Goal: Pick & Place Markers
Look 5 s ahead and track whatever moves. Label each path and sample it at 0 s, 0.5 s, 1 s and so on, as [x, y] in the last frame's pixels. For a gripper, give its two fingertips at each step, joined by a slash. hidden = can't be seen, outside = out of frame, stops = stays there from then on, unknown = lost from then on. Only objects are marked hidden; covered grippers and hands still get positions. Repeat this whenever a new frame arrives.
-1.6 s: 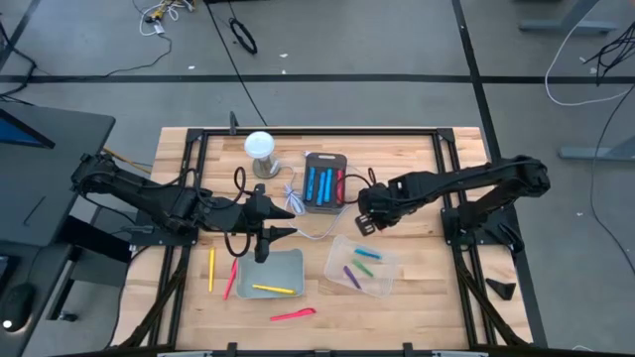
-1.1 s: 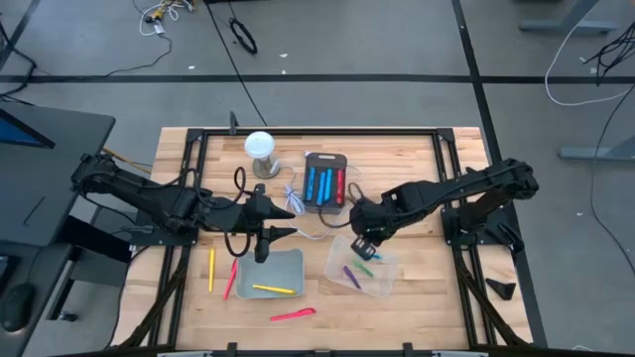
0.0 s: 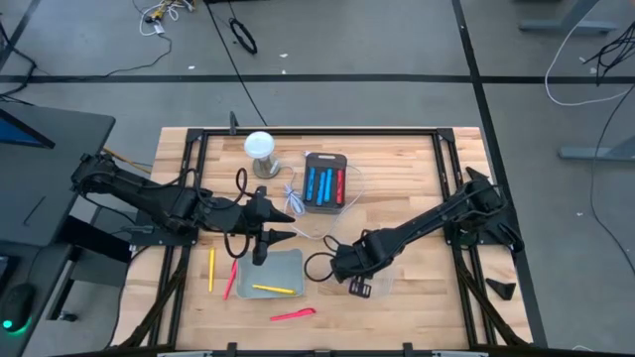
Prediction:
robot's left gripper: [296, 221]/[297, 235] [295, 222]/[296, 236] [295, 222]/[296, 236] [295, 222]/[296, 236] [296, 222]/[297, 235] [296, 218]/[297, 231] [296, 218]/[297, 231] [296, 217]/[297, 231] [296, 218]/[298, 231] [297, 218]/[299, 230] [287, 247]/[286, 261]
robot's right gripper: [360, 269]/[361, 268] [358, 276]/[360, 264] [362, 271]/[364, 255] [347, 248]/[348, 230] [376, 235]/[376, 219] [384, 239]/[383, 226] [388, 245]/[384, 232] [393, 209]/[392, 195] [400, 182]/[405, 171] stops

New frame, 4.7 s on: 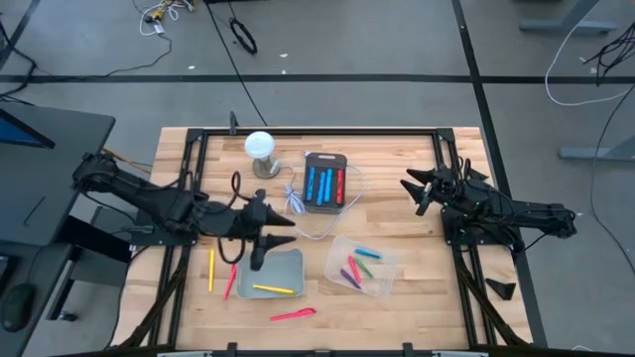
robot's left gripper: [296, 224]/[296, 239] [284, 256]/[283, 272] [276, 278]/[278, 293] [280, 302]/[282, 317] [284, 308]/[287, 321] [285, 314]/[289, 327] [288, 317]/[292, 330] [283, 326]/[286, 339] [279, 323]/[283, 336] [291, 318]/[291, 332] [301, 307]/[301, 320]

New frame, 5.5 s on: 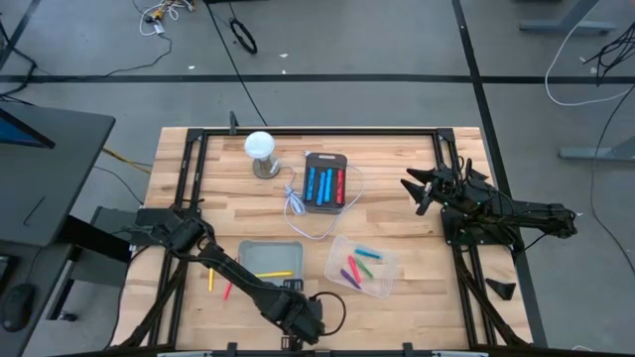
robot's left gripper: [299, 311]/[299, 324] [295, 314]/[296, 327] [312, 306]/[312, 319] [312, 299]/[313, 312] [311, 298]/[311, 310] [318, 295]/[318, 305] [324, 290]/[324, 290] [314, 291]/[314, 291] [306, 296]/[306, 296] [298, 304]/[298, 304] [292, 312]/[292, 312]

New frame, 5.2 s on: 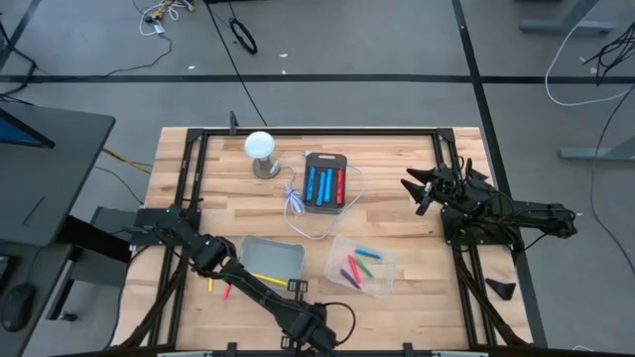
gray tray: [271, 263] [271, 263] [271, 263] [271, 265] [271, 266] [272, 268] [263, 269] stops
pink pen: hidden [286, 314] [281, 321] [281, 321] [281, 321] [281, 321] [282, 327] [282, 326] hidden hidden hidden
robot's left gripper: [291, 313]/[291, 313] [281, 309]/[281, 313] [278, 308]/[276, 317] [276, 316]/[276, 326] [283, 319]/[283, 329] [275, 318]/[275, 328] [273, 322]/[273, 331] [273, 326]/[273, 328] [274, 321]/[274, 323] [287, 301]/[287, 303] [278, 288]/[279, 290]

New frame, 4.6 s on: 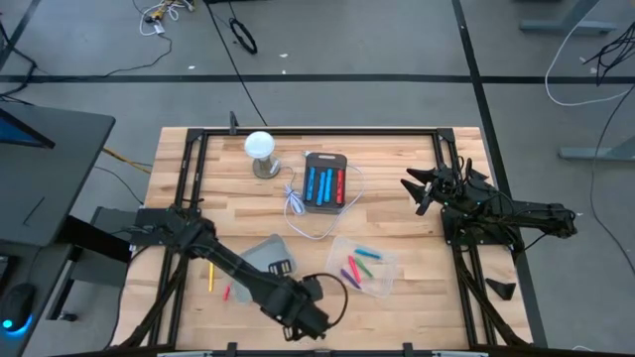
gray tray: [259, 269] [259, 269] [259, 269] [259, 269] [259, 269] [259, 269] [263, 266] [271, 263] stops
pink pen: hidden hidden hidden [260, 262] [261, 260] [262, 259] [267, 257] [275, 255] stops
robot's left gripper: [289, 297]/[290, 299] [271, 284]/[272, 286] [247, 268]/[247, 270] [252, 262]/[255, 268] [235, 259]/[243, 267] [197, 276]/[206, 283] [206, 264]/[214, 271] [221, 251]/[229, 258] [216, 260]/[226, 265] [209, 269]/[220, 272] [212, 277]/[223, 278]

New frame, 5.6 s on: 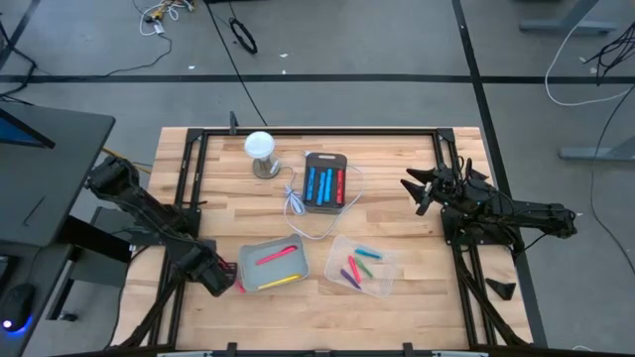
robot's left gripper: [202, 280]/[213, 280] [209, 277]/[218, 277] [214, 276]/[215, 276] [211, 278]/[213, 278] [206, 274]/[208, 275] [223, 268]/[224, 269] [265, 255]/[265, 257] [267, 261]/[268, 263] [268, 263]/[269, 265] [267, 267]/[268, 270] [268, 261]/[270, 271]

